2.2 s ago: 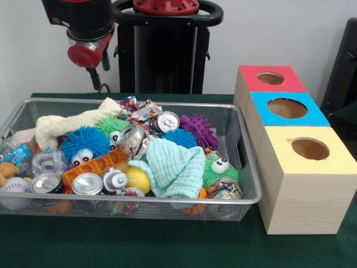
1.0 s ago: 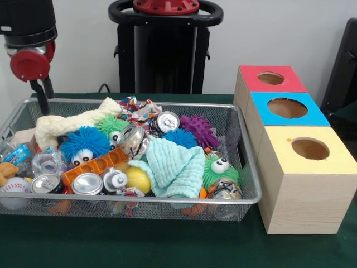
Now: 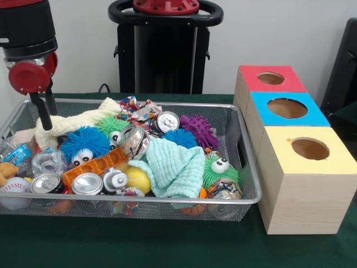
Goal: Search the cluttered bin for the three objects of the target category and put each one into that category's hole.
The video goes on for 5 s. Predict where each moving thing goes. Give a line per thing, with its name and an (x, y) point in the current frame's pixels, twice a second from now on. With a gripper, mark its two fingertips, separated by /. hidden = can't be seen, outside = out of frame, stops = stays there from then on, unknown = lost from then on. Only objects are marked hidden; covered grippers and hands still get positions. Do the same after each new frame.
crushed clear plastic bottle: (49, 163) (49, 163) (49, 163) (49, 163) (49, 163) (49, 163) (49, 163) (49, 162) (31, 162) (26, 160) (24, 160)
gripper: (57, 117)/(54, 128) (55, 121)/(52, 131) (62, 131)/(59, 141) (96, 148)/(97, 158) (98, 152)/(100, 162) (79, 153)/(83, 163) (93, 159)/(99, 170) (69, 163)/(73, 175) (46, 160)/(47, 173) (31, 156)/(29, 169) (16, 155)/(11, 168)

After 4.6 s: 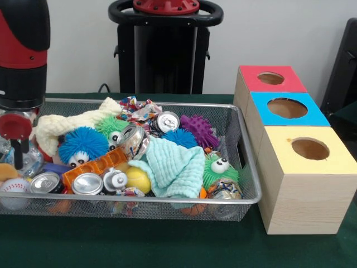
gripper: (28, 156)/(25, 168) (15, 156)/(10, 168) (15, 153)/(9, 166) (30, 146)/(25, 160) (48, 134)/(45, 149) (42, 130)/(38, 145) (36, 133)/(31, 149) (41, 140)/(37, 155) (43, 144)/(38, 159) (30, 151)/(25, 165) (22, 152)/(16, 166)

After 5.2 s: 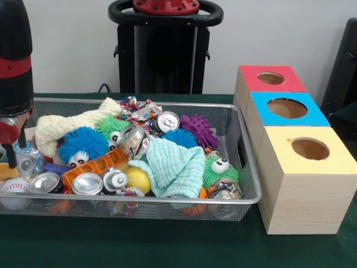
crushed clear plastic bottle: (26, 162) (29, 163) (28, 163) (27, 163) (26, 162) (23, 156) (17, 133) (34, 112) (71, 103) (113, 82) (148, 63)
gripper: (23, 152)/(17, 166) (35, 155)/(30, 170) (32, 157)/(27, 171) (29, 158)/(24, 171) (28, 159)/(23, 171) (25, 155)/(21, 164) (11, 128)/(11, 128) (22, 104)/(22, 104) (67, 99)/(67, 99) (107, 78)/(107, 78) (142, 54)/(142, 54)

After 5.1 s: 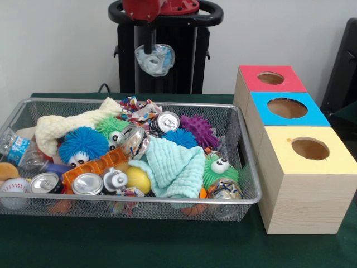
crushed clear plastic bottle: (155, 60) (187, 60) (223, 65) (244, 71) (263, 77) (279, 82) (295, 86) (286, 91) (277, 97) (282, 103) (284, 105)
gripper: (150, 52)/(150, 52) (181, 50)/(181, 50) (221, 56)/(221, 56) (247, 63)/(247, 63) (260, 69)/(260, 69) (278, 74)/(278, 74) (297, 77)/(297, 77) (285, 81)/(285, 81) (272, 89)/(272, 89) (279, 96)/(279, 96) (281, 98)/(281, 98)

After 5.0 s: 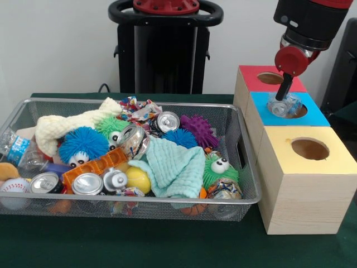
gripper: (281, 98)/(281, 98) (280, 98)/(280, 98) (280, 97)/(280, 97) (277, 96)/(271, 104) (266, 98)/(258, 106) (259, 94)/(250, 101) (203, 63)/(186, 68) (148, 56)/(128, 61) (167, 62)/(148, 68) (171, 68)/(155, 75) (131, 78)/(114, 87)

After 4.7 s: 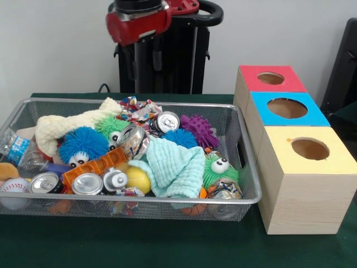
gripper: (156, 70)/(139, 78) (122, 83)/(105, 92) (118, 86)/(108, 97) (115, 77)/(110, 89) (102, 72)/(98, 83) (83, 82)/(79, 93) (65, 88)/(61, 99) (56, 87)/(52, 96) (64, 96)/(61, 104) (95, 119)/(99, 126) (102, 127)/(105, 135)

